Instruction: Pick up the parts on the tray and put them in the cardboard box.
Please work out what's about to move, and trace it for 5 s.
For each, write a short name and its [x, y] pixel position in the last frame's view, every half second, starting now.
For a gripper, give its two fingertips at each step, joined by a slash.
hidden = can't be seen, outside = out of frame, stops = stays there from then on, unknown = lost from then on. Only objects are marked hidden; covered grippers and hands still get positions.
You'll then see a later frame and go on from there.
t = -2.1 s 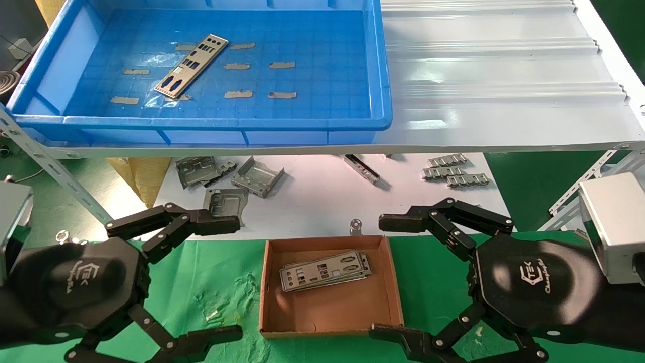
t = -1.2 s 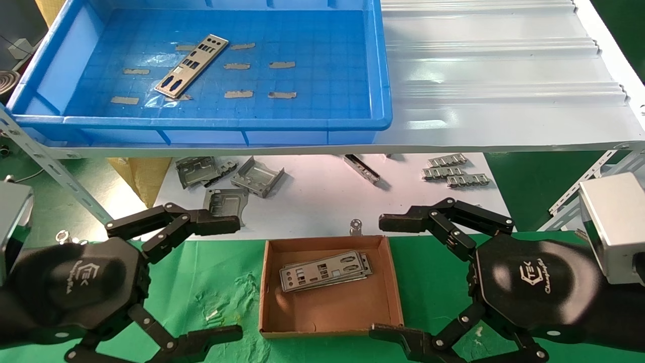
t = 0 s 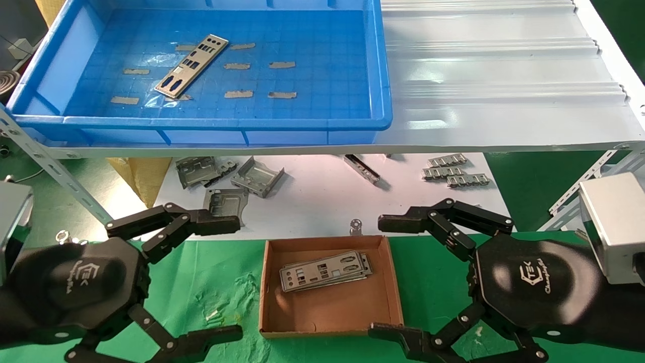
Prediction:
metal I/O shield plate: [192, 67] [192, 67] [192, 67] [192, 67] [192, 67] [192, 67] [192, 67] [192, 67] [192, 67] [191, 63] [189, 54]
robot's left gripper: [228, 317]/[228, 229] [228, 317]/[228, 229] [228, 317]/[228, 229] [240, 248]/[231, 173] [248, 55]/[218, 19] [226, 49]/[193, 24] [223, 58]/[190, 34] [220, 58]/[186, 35] [221, 58]/[191, 37] [216, 57]/[197, 44] [207, 28]/[201, 24]
robot's right gripper: [375, 334]/[379, 225] [368, 321]/[372, 233] [359, 296]/[362, 250] [357, 277]/[358, 266] [357, 274]/[357, 269] [357, 274]/[357, 269] [357, 276]/[358, 268] [358, 290]/[360, 255] [366, 316]/[370, 236] [375, 333]/[378, 226] [376, 335]/[380, 225]

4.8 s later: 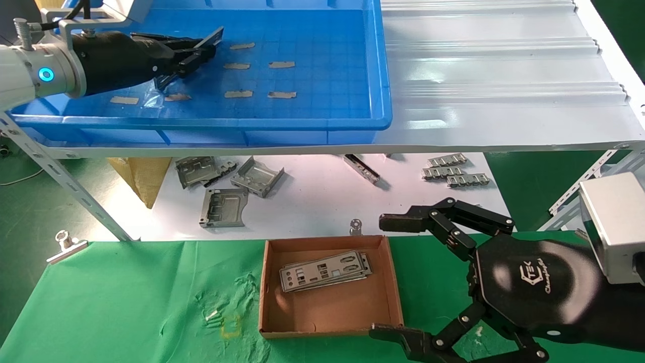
metal I/O shield plate: [190, 58] [188, 46] [187, 46] [225, 46] [269, 93] [302, 202] [321, 257] [321, 256] [313, 264] stops
robot's left gripper: [210, 42]/[200, 35] [203, 17]/[201, 15] [205, 6]/[204, 4] outside [282, 64]/[281, 61] [322, 192]/[322, 189] [338, 243]/[337, 241] [338, 251]/[338, 249] [337, 261]/[336, 257] [354, 279]/[349, 264] [369, 318]/[357, 272]

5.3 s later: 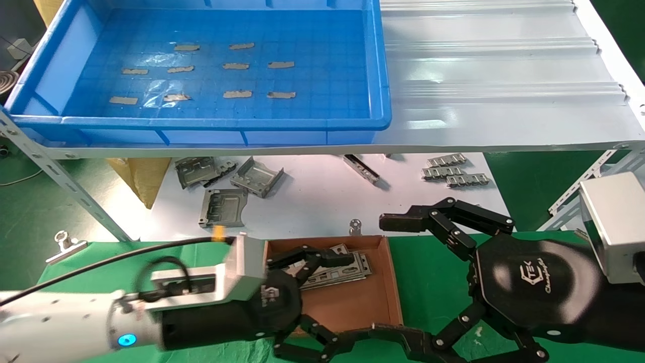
robot's left gripper: [362, 321]/[347, 264] [333, 312]/[319, 248] [300, 305]/[289, 236] [264, 307]/[258, 230] [229, 318]/[229, 230] stops

